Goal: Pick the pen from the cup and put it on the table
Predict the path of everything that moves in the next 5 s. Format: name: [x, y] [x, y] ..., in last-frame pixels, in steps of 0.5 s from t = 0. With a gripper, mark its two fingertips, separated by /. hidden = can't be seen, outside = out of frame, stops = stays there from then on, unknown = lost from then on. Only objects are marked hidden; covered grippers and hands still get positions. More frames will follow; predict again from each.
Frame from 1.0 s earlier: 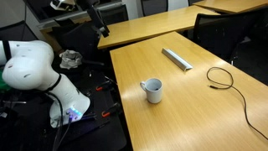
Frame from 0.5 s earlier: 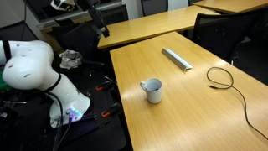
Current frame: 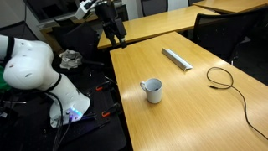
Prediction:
black pen: [155, 93] [155, 93] [155, 93] [155, 93] [155, 93] [155, 93] [155, 93] [155, 93] [155, 93] [155, 91] [154, 85]
gripper: [125, 47]/[116, 46] [141, 54]/[125, 55] [145, 55]/[128, 57] [146, 63]/[128, 64] [153, 74]/[141, 74] [156, 80]/[150, 80] [157, 83]/[150, 83] [158, 87]/[151, 87] [160, 88]/[154, 89] [158, 90]/[155, 90] [156, 85]/[154, 85]

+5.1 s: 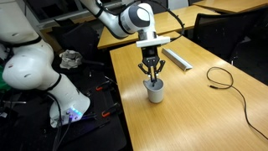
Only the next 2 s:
black pen: [154, 83] [149, 70] [138, 65] [135, 68] [135, 69]
gripper: [156, 81]/[153, 82] [151, 64]/[148, 65] [139, 63]/[137, 64] [135, 70]/[133, 70] [137, 71]/[135, 70]

